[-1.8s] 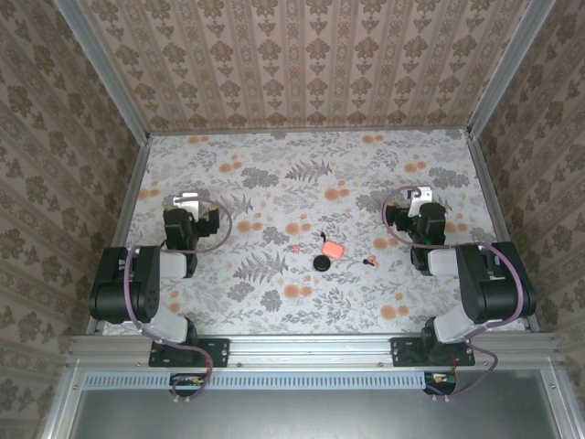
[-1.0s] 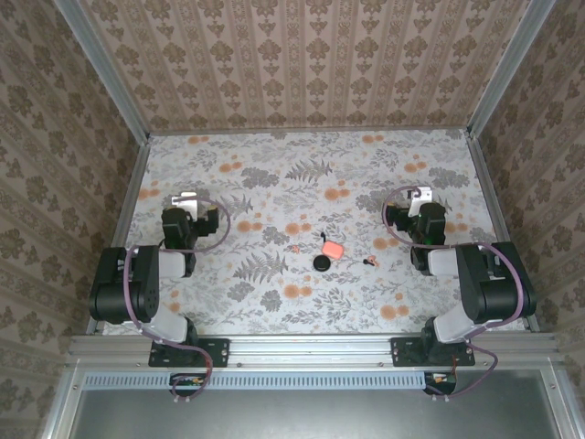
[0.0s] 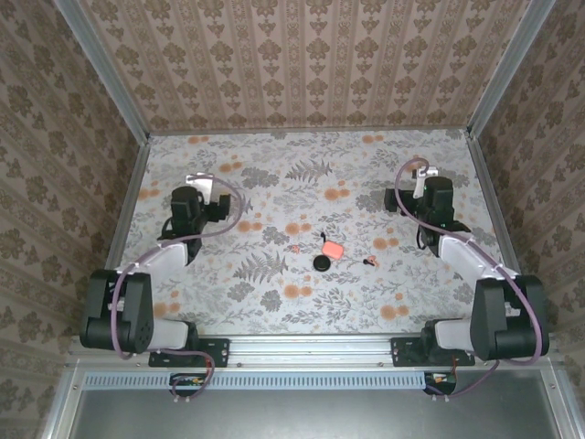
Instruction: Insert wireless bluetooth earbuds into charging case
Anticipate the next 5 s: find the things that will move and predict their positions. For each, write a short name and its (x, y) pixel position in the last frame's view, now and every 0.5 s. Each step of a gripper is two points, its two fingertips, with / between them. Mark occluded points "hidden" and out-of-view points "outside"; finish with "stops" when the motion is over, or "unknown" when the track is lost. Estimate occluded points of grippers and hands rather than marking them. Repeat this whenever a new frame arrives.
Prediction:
round black charging case: (322, 263) (322, 263) (322, 263) (322, 263) (322, 263) (322, 263) (322, 263) (322, 262) hidden hidden (323, 224)
robot's left gripper: (194, 189)/(223, 192) (232, 184)/(258, 192) (248, 206)/(270, 210) (250, 226)/(271, 229) (251, 232)/(271, 235) (244, 238)/(265, 240) (238, 238)/(259, 239) (237, 238)/(258, 239) (238, 239)/(258, 240) (253, 225)/(272, 229) (278, 217)/(294, 228)
robot's right gripper: (393, 190)/(426, 189) (387, 200)/(419, 201) (370, 223)/(401, 221) (359, 235)/(383, 233) (343, 248)/(364, 244) (317, 263)/(334, 259) (311, 265)/(329, 258) (312, 266)/(328, 259) (314, 264)/(327, 258) (315, 241)/(327, 240) (317, 220)/(326, 222)

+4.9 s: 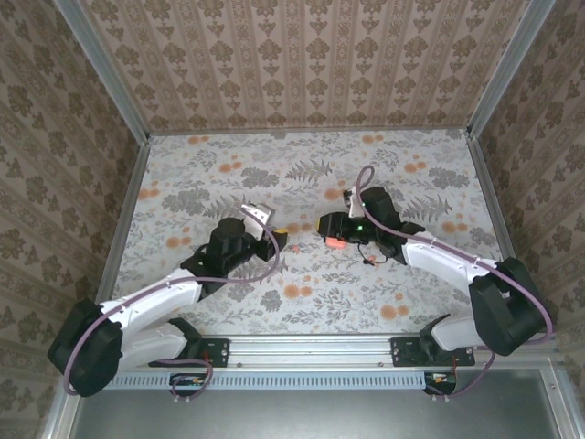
round black charging case: (323, 228) (323, 209) (326, 197) (327, 193) (325, 206) (322, 210) (322, 212) (318, 212) (312, 222) (314, 247) (315, 260)
robot's left gripper: (270, 220)/(286, 229) (289, 220)/(304, 233) (298, 221)/(313, 236) (310, 226)/(323, 243) (313, 211)/(327, 226) (315, 210)/(327, 222) (317, 210)/(328, 220) (320, 213)/(326, 219) (309, 221)/(313, 225) (311, 249)/(313, 254) (313, 262)/(313, 267)
robot's right gripper: (318, 225)/(327, 227) (321, 205)/(328, 209) (325, 193)/(330, 197) (325, 190)/(327, 193) (323, 203)/(325, 207) (319, 208)/(322, 211) (319, 212)/(321, 215) (319, 213)/(324, 216) (334, 225)/(345, 216) (338, 255)/(340, 237) (326, 269)/(323, 252)

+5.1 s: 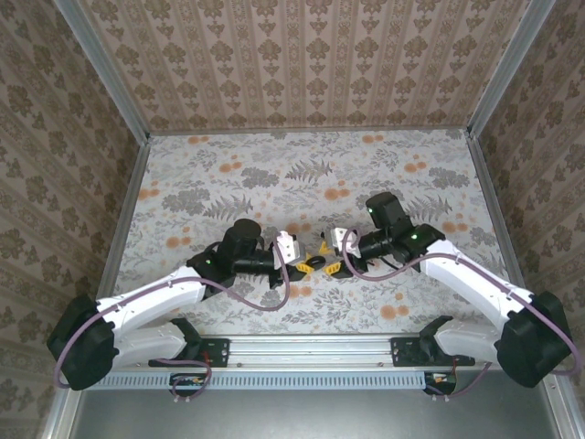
round black charging case: (315, 262) (321, 259) (323, 254) (322, 252) (322, 252) (321, 252) (315, 248) (305, 242) (293, 238) (287, 237) (285, 236)
robot's left gripper: (313, 263)/(313, 268) (312, 258)/(314, 275) (317, 248)/(320, 269) (320, 248)/(322, 264) (322, 252)/(323, 259) (320, 254)/(321, 260) (321, 257)/(321, 263) (305, 246)/(308, 250) (291, 242)/(295, 246) (286, 243)/(289, 246) (284, 242)/(287, 245)
robot's right gripper: (323, 269)/(320, 253) (320, 265)/(318, 260) (329, 252)/(329, 247) (328, 253)/(327, 248) (328, 255)/(327, 245) (327, 250)/(326, 236) (327, 234)/(329, 221) (333, 214)/(341, 204) (336, 222)/(347, 219) (318, 227)/(328, 223) (318, 233)/(328, 229)

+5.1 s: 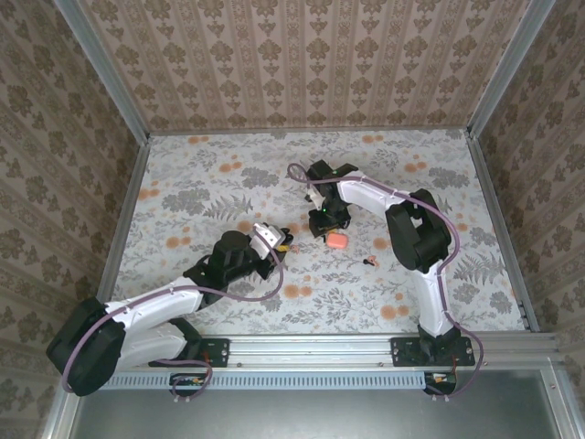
round black charging case: (284, 236) (284, 236) (286, 238) (289, 242) (292, 246) (300, 241) (304, 237) (303, 235) stops
black earbud: (324, 237) (324, 237) (324, 238) hidden hidden hidden (311, 232) (307, 230) (305, 230) stops
robot's left gripper: (284, 242)/(287, 246) (283, 242)/(287, 245) (283, 242)/(287, 245) (283, 247)/(287, 250) (290, 253)/(293, 257) (300, 245)/(303, 249) (304, 241)/(307, 245) (305, 239)/(308, 243) stops
robot's right gripper: (318, 234)/(328, 230) (319, 238)/(326, 235) (320, 237)/(326, 234) (321, 235)/(325, 233) (319, 227)/(324, 225) (316, 226)/(320, 224) (312, 227)/(316, 224) (308, 226)/(312, 223) (306, 228)/(310, 225) stops

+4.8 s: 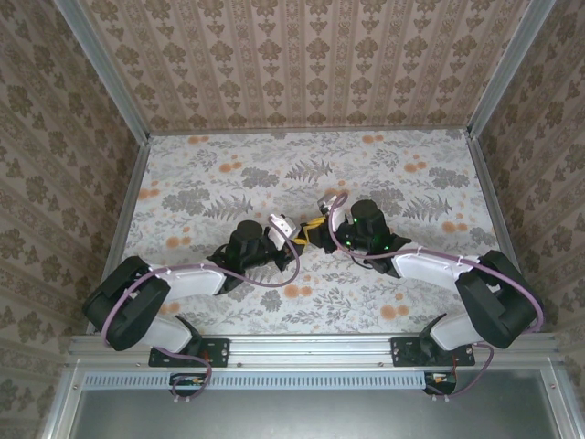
robot's right gripper: (304, 229)/(307, 225) (304, 231)/(307, 227) (303, 234)/(307, 229) (301, 236)/(307, 228) (301, 236)/(310, 223) (314, 229)/(322, 218) (322, 236)/(325, 232) (320, 240)/(322, 238) (318, 239)/(320, 238) (316, 239)/(318, 238) (310, 240)/(311, 239)

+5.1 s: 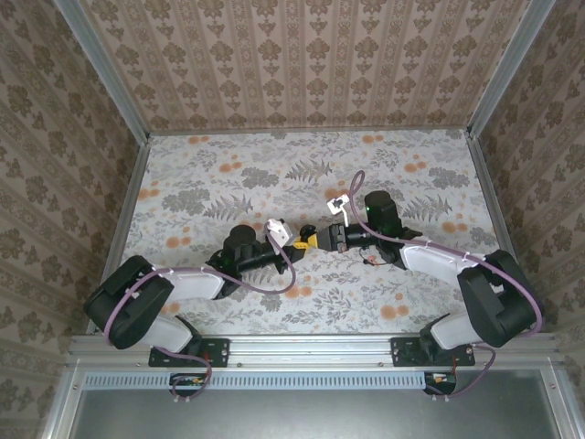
robot's left gripper: (309, 239)/(311, 243) (309, 240)/(311, 244) (307, 244)/(309, 249) (304, 246)/(306, 250) stops
robot's right gripper: (309, 240)/(310, 239) (308, 240)/(310, 239) (339, 243)/(345, 242) (358, 262)/(368, 260) (355, 259)/(367, 256) (356, 260)/(368, 257) (358, 267)/(370, 264) (356, 255)/(368, 252) (358, 262)/(369, 260) (360, 264)/(371, 261) (358, 270)/(369, 268)

